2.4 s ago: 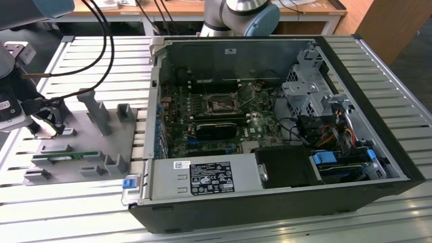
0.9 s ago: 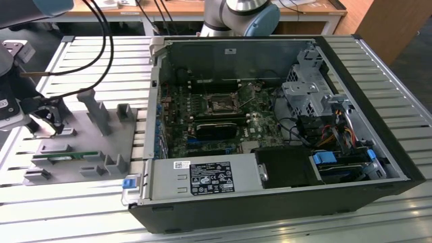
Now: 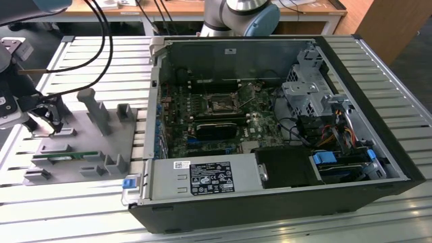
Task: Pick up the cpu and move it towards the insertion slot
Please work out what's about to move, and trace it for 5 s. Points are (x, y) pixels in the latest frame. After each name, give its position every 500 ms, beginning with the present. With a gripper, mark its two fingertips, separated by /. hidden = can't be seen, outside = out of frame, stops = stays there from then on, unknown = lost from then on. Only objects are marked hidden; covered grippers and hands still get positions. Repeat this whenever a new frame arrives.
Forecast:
square silver CPU: (44, 128) (43, 127) (41, 126) (39, 123) (38, 121) (37, 120) (35, 119) stops
black two-finger gripper: (32, 130)/(58, 130) (32, 129)/(57, 129) (30, 127)/(56, 127) (28, 125)/(54, 125) (26, 123)/(53, 124) (25, 122)/(52, 122) (24, 121)/(51, 121) (23, 120)/(50, 121) stops

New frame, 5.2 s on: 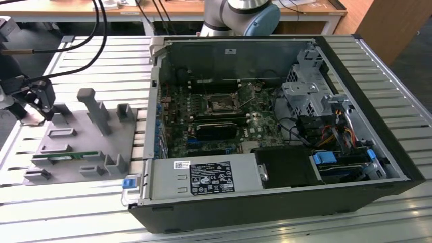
square silver CPU: (33, 117) (32, 115) (31, 114) (30, 113) (29, 111) (26, 109) (23, 106) (18, 102) (13, 96) (7, 89) (2, 82)
black two-finger gripper: (21, 118)/(49, 119) (19, 117)/(47, 117) (18, 116)/(46, 116) (18, 115)/(45, 115) (16, 113)/(44, 114) (14, 111)/(42, 112) (11, 108)/(40, 109) (6, 104)/(36, 105) (3, 98)/(30, 99) (1, 91)/(24, 92) (0, 85)/(20, 86)

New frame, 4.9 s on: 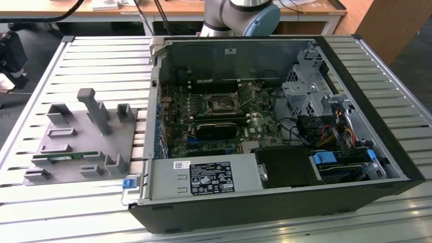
square silver CPU: (2, 83) (3, 80) (4, 78) (5, 75) (6, 72) (11, 71) (18, 71) (24, 70) (30, 70) (36, 70) (43, 70)
black two-finger gripper: (0, 86)/(20, 86) (0, 83)/(21, 84) (0, 81)/(22, 81) (0, 78)/(23, 78) (0, 75)/(24, 75) (3, 75)/(30, 74) (6, 74)/(36, 74) (10, 74)/(43, 74) (16, 74)/(49, 73) (22, 74)/(55, 73) (28, 73)/(61, 73)

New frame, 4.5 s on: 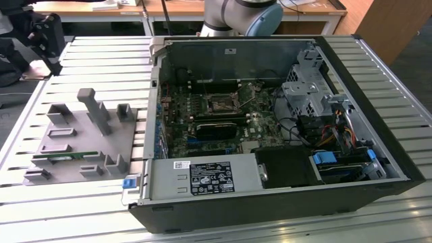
square silver CPU: (36, 70) (43, 70) (49, 70) (54, 70) (59, 70) (65, 70) (69, 69) (74, 69) (80, 69) (85, 69) (90, 68)
black two-finger gripper: (22, 74)/(55, 73) (28, 73)/(61, 73) (34, 73)/(67, 73) (40, 73)/(72, 73) (45, 73)/(77, 73) (51, 73)/(82, 72) (55, 72)/(87, 72) (60, 72)/(92, 72) (65, 72)/(97, 72) (71, 72)/(103, 72) (76, 72)/(107, 72)

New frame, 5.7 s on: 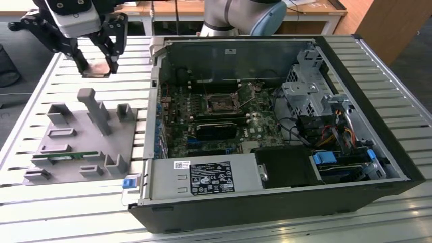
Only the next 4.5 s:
square silver CPU: (97, 68) (101, 68) (105, 68) (109, 68) (114, 68) (118, 68) (121, 68) (126, 67) (130, 67) (134, 67)
black two-finger gripper: (83, 72)/(113, 72) (87, 72)/(117, 72) (91, 71)/(121, 71) (95, 71)/(126, 71) (100, 71)/(130, 71) (104, 71)/(134, 71) (107, 71)/(138, 71) (111, 71)/(142, 71) (115, 70)/(145, 70) (119, 70)/(149, 70)

